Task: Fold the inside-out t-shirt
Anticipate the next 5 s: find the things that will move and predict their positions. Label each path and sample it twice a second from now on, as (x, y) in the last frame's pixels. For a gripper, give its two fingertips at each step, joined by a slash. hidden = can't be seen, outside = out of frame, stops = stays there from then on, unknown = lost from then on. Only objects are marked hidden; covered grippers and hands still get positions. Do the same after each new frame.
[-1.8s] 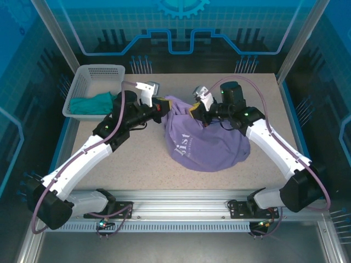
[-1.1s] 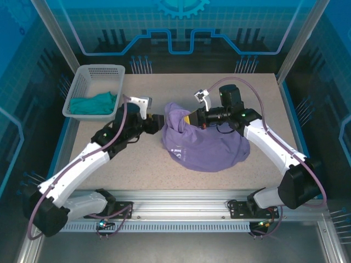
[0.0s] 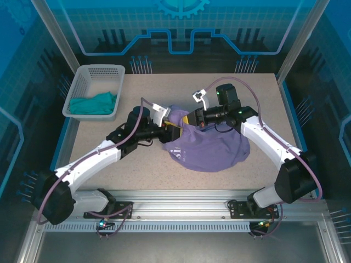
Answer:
robot's left gripper: (176, 127)/(182, 130) (182, 126)/(183, 126) (181, 120)/(181, 120) (179, 116)/(179, 116) (175, 110)/(175, 110) (175, 106)/(175, 106) (175, 107)/(175, 107) (175, 107)/(175, 107) (159, 116)/(167, 116) (164, 124)/(175, 127) (179, 123)/(180, 123)
robot's right gripper: (184, 120)/(184, 120) (185, 118)/(186, 118) (187, 114)/(190, 113) (192, 122)/(199, 116) (186, 140)/(188, 138) (185, 136)/(191, 129) (179, 124)/(183, 119) (180, 120)/(180, 120) (178, 115)/(178, 115) (177, 108)/(177, 108) (181, 103)/(183, 102)

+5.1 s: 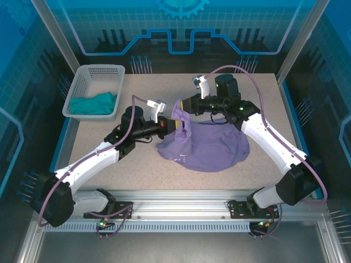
robot's left gripper: (179, 122)/(179, 122) (178, 121)/(178, 121) (174, 118)/(174, 118) (172, 120)/(172, 121) (162, 120)/(169, 119) (149, 121)/(161, 123) (165, 126)/(175, 131) (175, 125)/(177, 126) (181, 128)/(181, 128) (179, 119)/(179, 119) (178, 115)/(178, 115)
robot's right gripper: (180, 104)/(183, 102) (187, 125)/(193, 122) (192, 123)/(193, 123) (190, 122)/(190, 122) (190, 125)/(190, 125) (190, 125)/(190, 125) (190, 123)/(191, 123) (191, 123)/(191, 123) (195, 119)/(195, 119) (198, 120)/(203, 117) (187, 145)/(194, 141)

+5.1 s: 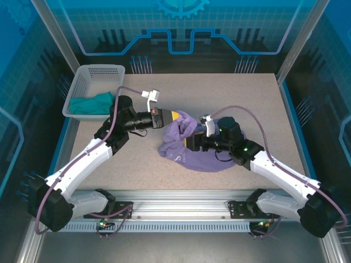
robot's left gripper: (178, 115)/(178, 115) (173, 111)/(173, 111) (165, 112)/(165, 112) (161, 120)/(167, 121) (179, 127)/(182, 128) (183, 125)/(183, 125) (183, 121)/(183, 121) (181, 119)/(181, 119) (181, 118)/(181, 118) (174, 112)/(174, 112) (168, 119)/(172, 119)
robot's right gripper: (185, 140)/(192, 137) (187, 131)/(187, 131) (184, 133)/(184, 133) (183, 130)/(183, 130) (183, 131)/(183, 131) (185, 131)/(185, 130) (185, 136)/(190, 129) (188, 137)/(194, 130) (172, 138)/(179, 134) (180, 130)/(180, 130) (183, 133)/(183, 133)

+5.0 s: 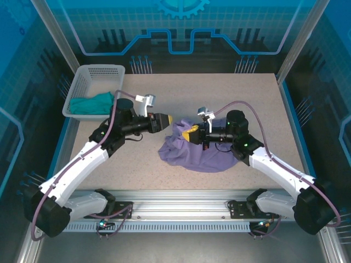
purple t-shirt: (202, 145) (203, 146) (203, 146) (203, 147) (203, 147) (201, 146) (199, 145) (199, 146) (200, 140) (195, 99) (189, 89)
robot's left gripper: (168, 118)/(172, 119) (176, 125)/(180, 128) (184, 129)/(185, 130) (189, 132)/(189, 132) (184, 130)/(184, 130) (164, 115)/(164, 116) (147, 109)/(147, 109) (140, 118)/(140, 118) (139, 115)/(139, 115) (131, 80)/(131, 80) (118, 66)/(118, 66)
robot's right gripper: (183, 133)/(183, 133) (187, 135)/(187, 135) (188, 136)/(188, 136) (197, 134)/(202, 129) (196, 137)/(204, 132) (199, 136)/(208, 132) (199, 136)/(209, 132) (196, 133)/(208, 128) (201, 120)/(202, 120) (221, 60)/(221, 60) (241, 55)/(241, 55)

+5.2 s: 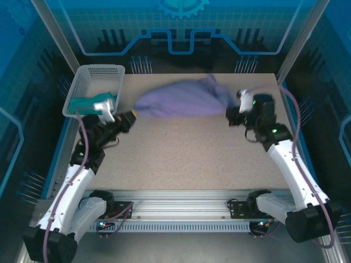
purple t-shirt: (186, 99) (186, 106) (186, 113) (186, 122) (186, 135) (185, 138) (183, 135) (185, 133) (188, 131) stops
robot's left gripper: (134, 111)/(136, 111) (138, 135)/(147, 129) (140, 114)/(151, 108) (143, 132)/(144, 131) (153, 118)/(164, 116) (165, 124)/(169, 124) (159, 118)/(160, 118) (152, 92)/(152, 92) (167, 122)/(167, 122) (168, 123)/(168, 123) (157, 117)/(157, 117)
robot's right gripper: (227, 109)/(228, 109) (208, 136)/(217, 135) (192, 110)/(205, 109) (200, 117)/(200, 117) (194, 142)/(200, 140) (185, 115)/(196, 112) (193, 102)/(193, 102) (221, 94)/(221, 94) (206, 128)/(212, 126) (181, 146)/(193, 135) (185, 132)/(185, 132)

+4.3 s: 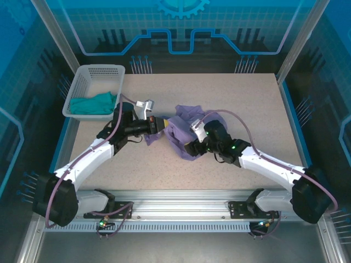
robot's left gripper: (168, 123)/(168, 123) (163, 122)/(163, 122) (149, 115)/(156, 114) (167, 137)/(175, 138) (178, 136)/(179, 136) (177, 123)/(178, 123) (177, 122)/(178, 122) (175, 122)/(175, 122) (164, 122)/(165, 121) (149, 133)/(158, 133) (163, 131)/(171, 135)
robot's right gripper: (187, 144)/(198, 135) (184, 137)/(184, 136) (183, 130)/(183, 130) (185, 127)/(185, 127) (186, 126)/(186, 126) (191, 122)/(196, 119) (187, 137)/(194, 132) (191, 130)/(191, 130) (191, 134)/(191, 134) (188, 133)/(188, 133) (186, 131)/(186, 131)

